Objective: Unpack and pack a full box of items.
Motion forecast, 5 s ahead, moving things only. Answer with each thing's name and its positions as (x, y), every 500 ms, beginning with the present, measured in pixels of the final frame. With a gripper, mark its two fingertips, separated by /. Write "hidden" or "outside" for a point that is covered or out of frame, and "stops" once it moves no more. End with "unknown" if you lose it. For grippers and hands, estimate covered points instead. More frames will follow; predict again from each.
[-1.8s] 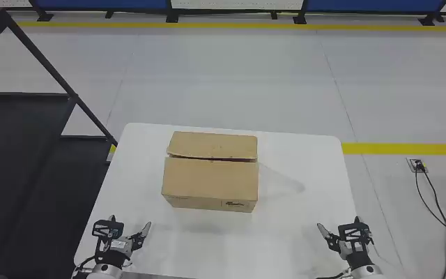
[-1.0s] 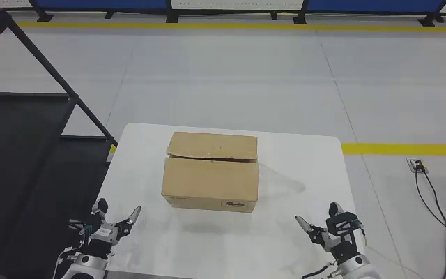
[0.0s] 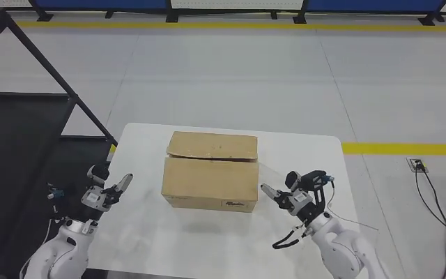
robot's left gripper: (98, 166)/(132, 176) (113, 157)/(133, 170) (115, 157)/(137, 170) (129, 163)/(152, 185) (148, 185)/(169, 213) (149, 188)/(170, 215) (150, 189)/(173, 216) (152, 190)/(175, 218) (152, 188)/(175, 215) (154, 187)/(178, 214) (151, 185)/(176, 210)
robot's right gripper: (259, 188)/(289, 174) (255, 170)/(266, 164) (264, 177)/(256, 165) (257, 236)/(248, 201) (253, 204)/(250, 190) (254, 189)/(250, 181) (256, 150)/(252, 167) (255, 126)/(249, 147) (250, 105)/(247, 127) (248, 102)/(245, 126) (239, 96)/(244, 122)

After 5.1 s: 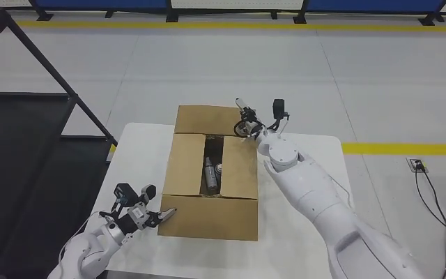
robot's left gripper: (151, 185)/(176, 210) (151, 186)/(176, 212) (152, 189)/(177, 216) (140, 183)/(165, 206) (129, 175)/(160, 185) (137, 177)/(167, 190) (127, 176)/(158, 187) (132, 176)/(163, 197) (143, 178)/(176, 203) (144, 173)/(179, 194) (141, 171)/(177, 191)
robot's right gripper: (237, 97)/(244, 123) (232, 101)/(242, 127) (231, 103)/(240, 129) (218, 100)/(223, 124) (203, 116)/(213, 136) (194, 138)/(211, 156) (188, 143)/(204, 164) (185, 133)/(197, 157) (175, 129)/(186, 152) (175, 130)/(189, 150) (190, 127)/(202, 147)

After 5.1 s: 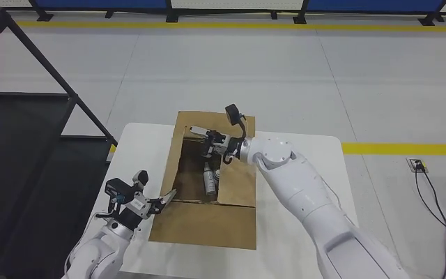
robot's left gripper: (141, 170)/(177, 191) (140, 169)/(176, 189) (140, 168)/(176, 187) (131, 166)/(168, 183) (101, 165)/(141, 174) (99, 177)/(136, 183) (117, 181)/(152, 190) (123, 180)/(157, 191) (125, 180)/(159, 192) (126, 177)/(160, 190) (126, 177)/(160, 189)
robot's right gripper: (191, 127)/(202, 147) (188, 124)/(198, 140) (185, 124)/(199, 137) (186, 120)/(200, 133) (201, 111)/(211, 127) (217, 108)/(220, 123) (243, 111)/(240, 125) (264, 130)/(267, 150) (270, 136)/(274, 157) (277, 135)/(282, 154) (273, 167)/(296, 173)

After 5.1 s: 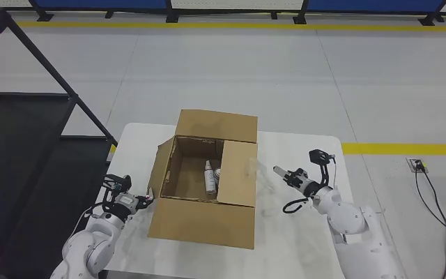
robot's left gripper: (125, 177)/(160, 189) (125, 177)/(160, 188) (124, 177)/(160, 187) (124, 176)/(159, 187) (122, 176)/(158, 186) (125, 176)/(160, 186) (126, 176)/(161, 187) (120, 174)/(156, 184) (101, 159)/(143, 168) (149, 151)/(184, 170) (169, 156)/(200, 172)
robot's right gripper: (272, 168)/(295, 173) (259, 179)/(290, 173) (252, 165)/(284, 162) (253, 157)/(285, 156) (259, 147)/(293, 151) (271, 154)/(306, 160) (282, 159)/(317, 169) (300, 165)/(334, 181) (307, 161)/(338, 179) (305, 151)/(325, 162) (317, 149)/(332, 162)

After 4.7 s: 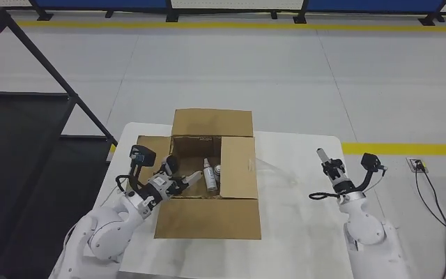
robot's left gripper: (172, 158)/(202, 174) (177, 162)/(204, 175) (214, 177)/(235, 177) (225, 173)/(242, 169) (233, 164)/(251, 162) (239, 159)/(259, 158) (244, 158)/(265, 158) (249, 160)/(271, 161) (257, 163)/(280, 166) (263, 170)/(289, 172) (266, 172)/(291, 173)
robot's right gripper: (317, 149)/(332, 162) (316, 151)/(330, 163) (331, 157)/(340, 167) (310, 180)/(321, 179) (282, 198)/(283, 192) (276, 193)/(276, 190) (261, 194)/(258, 191) (256, 206)/(252, 199) (317, 195)/(306, 185) (337, 197)/(325, 186) (331, 191)/(322, 182)

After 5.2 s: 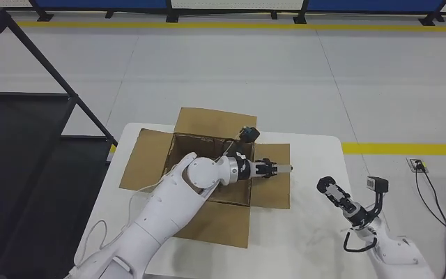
white spray bottle: hidden (208, 176) (208, 176) (208, 176) (208, 176) (208, 176) (204, 176) (189, 177) (181, 178) stops
small aerosol can: hidden (217, 176) (217, 176) (217, 176) (217, 176) (217, 176) (216, 173) (221, 163) (265, 153) (316, 172) (318, 183)
robot's left gripper: (267, 166)/(292, 168) (235, 141)/(254, 142) (148, 148)/(157, 151) (127, 166)/(132, 169) (125, 165)/(128, 163) (122, 166)/(123, 164) stops
robot's right gripper: (330, 187)/(321, 179) (302, 174)/(308, 156) (222, 188)/(247, 154) (198, 185)/(226, 155) (191, 185)/(219, 157) (200, 183)/(228, 162) (207, 177)/(222, 167) (203, 161)/(211, 155) (247, 143)/(260, 139) (314, 163)/(326, 164) (315, 172)/(325, 175)

